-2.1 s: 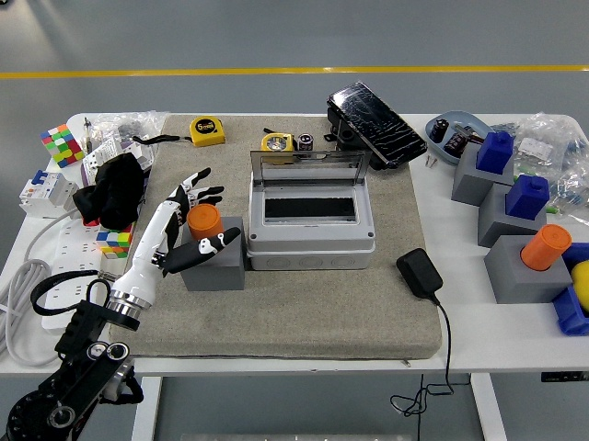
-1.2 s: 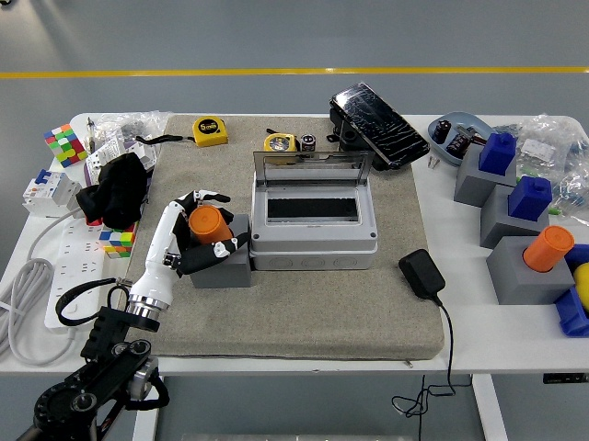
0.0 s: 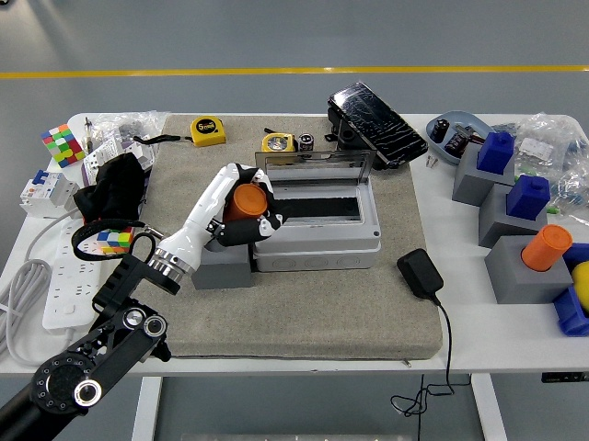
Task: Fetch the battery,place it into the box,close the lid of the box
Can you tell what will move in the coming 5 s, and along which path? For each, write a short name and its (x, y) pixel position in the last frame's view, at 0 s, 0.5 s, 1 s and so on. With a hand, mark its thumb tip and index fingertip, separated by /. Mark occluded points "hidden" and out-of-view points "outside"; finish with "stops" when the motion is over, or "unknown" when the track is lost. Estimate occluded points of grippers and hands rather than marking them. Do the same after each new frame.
orange cylindrical battery: (246, 204) (305, 208) (332, 198) (303, 210) (311, 207) (315, 209) (327, 209) hidden (313, 208) (315, 206) (318, 207)
white and black robot hand: (285, 215)/(273, 199) (341, 229)/(330, 191) (366, 227)/(362, 171) (358, 228)/(370, 158) (348, 225)/(355, 156) (315, 245)/(320, 190) (333, 262)/(339, 207) (388, 270)/(399, 216) (351, 196)/(351, 130) (335, 200)/(333, 135) (343, 228)/(344, 165)

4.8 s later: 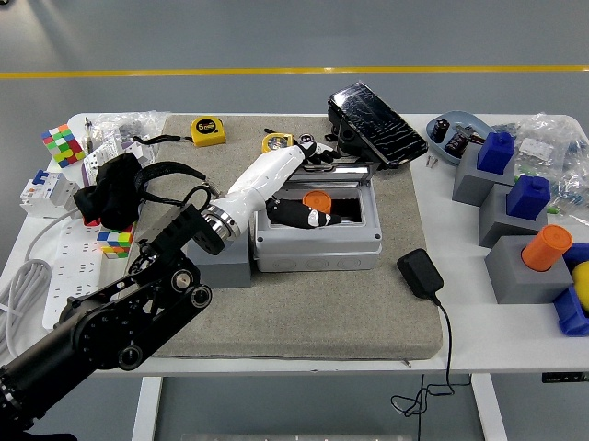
transparent hinged box lid: (317, 174) (319, 185) (320, 190) (319, 202) stops
white and black robot hand: (341, 220)/(341, 155) (346, 242)/(349, 180) (348, 241)/(348, 180) (347, 227)/(341, 167) (279, 170)/(260, 114) (220, 164)/(193, 117) (190, 160)/(161, 117) (179, 157)/(152, 118) (175, 156)/(149, 120) (173, 153)/(147, 117) (170, 148)/(144, 113)

